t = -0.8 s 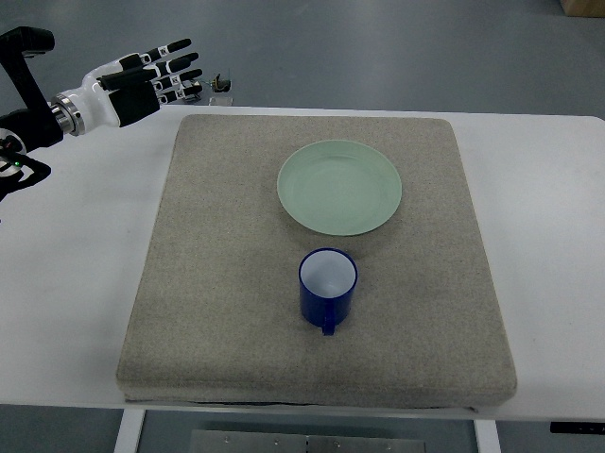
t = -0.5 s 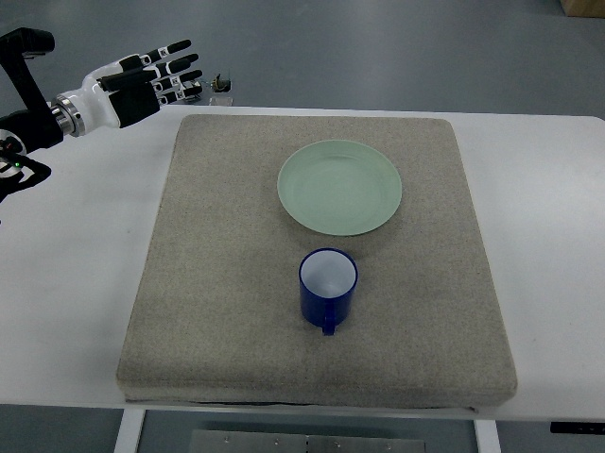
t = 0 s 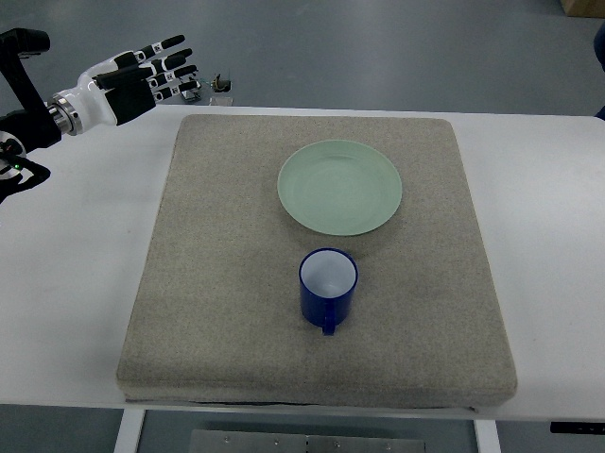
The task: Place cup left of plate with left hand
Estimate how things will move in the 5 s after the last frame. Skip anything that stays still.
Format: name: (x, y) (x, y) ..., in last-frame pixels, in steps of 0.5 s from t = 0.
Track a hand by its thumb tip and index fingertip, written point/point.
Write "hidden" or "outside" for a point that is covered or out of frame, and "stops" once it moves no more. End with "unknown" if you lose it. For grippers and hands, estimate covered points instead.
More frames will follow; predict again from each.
black and white robot hand: (185, 59)/(184, 38) (192, 106)/(199, 66) (198, 161)/(214, 103) (215, 236)/(243, 163) (260, 284)/(297, 209) (286, 294)/(322, 221) (307, 304)/(343, 232) (320, 315)/(358, 243) (323, 315)/(362, 248) (325, 313)/(362, 259) (327, 306)/(362, 262)

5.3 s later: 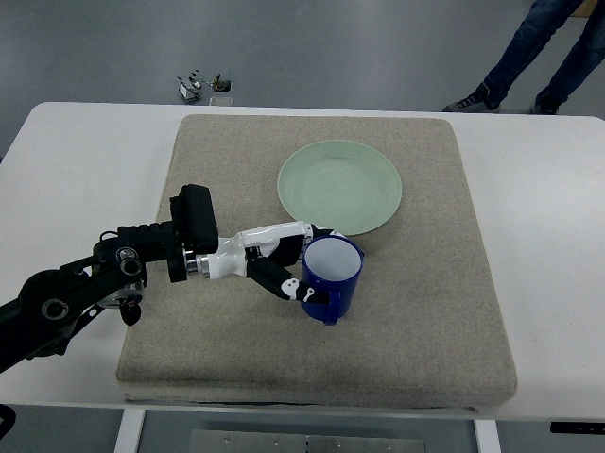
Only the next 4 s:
blue mug with white interior: (331, 278) (283, 193) (199, 149) (176, 149) (177, 156) (187, 162) stops
black and white robot hand: (328, 299)/(363, 256) (287, 213)/(308, 165) (210, 159)/(211, 120) (190, 155)/(187, 120) (192, 162)/(187, 125) (200, 174)/(191, 120) (183, 154)/(172, 95) (152, 111)/(139, 63) (135, 76)/(129, 48)

